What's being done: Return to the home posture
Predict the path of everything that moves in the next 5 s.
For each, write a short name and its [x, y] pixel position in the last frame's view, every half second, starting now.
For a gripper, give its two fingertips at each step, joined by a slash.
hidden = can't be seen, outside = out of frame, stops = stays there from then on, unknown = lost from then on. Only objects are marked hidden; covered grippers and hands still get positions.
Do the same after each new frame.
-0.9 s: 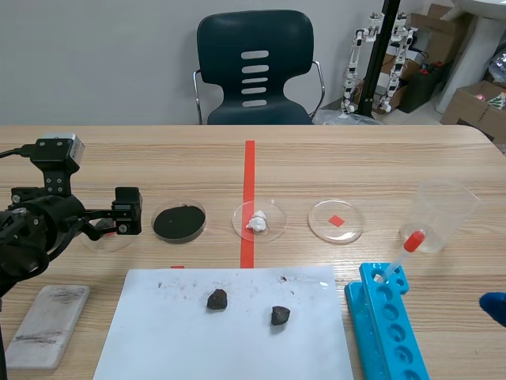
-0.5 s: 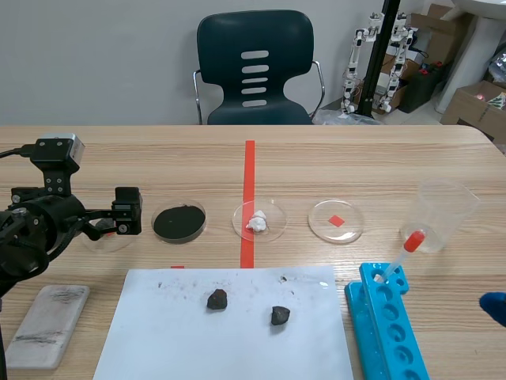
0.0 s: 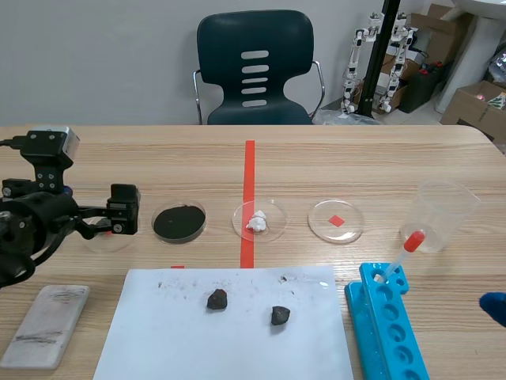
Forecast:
robot's left gripper: [73, 194]/[132, 195] [90, 185]/[157, 211] [40, 265]/[122, 311] [24, 302]/[112, 359] [24, 300]/[112, 356] [24, 318]/[108, 372] [7, 365]/outside [4, 370]/outside stops

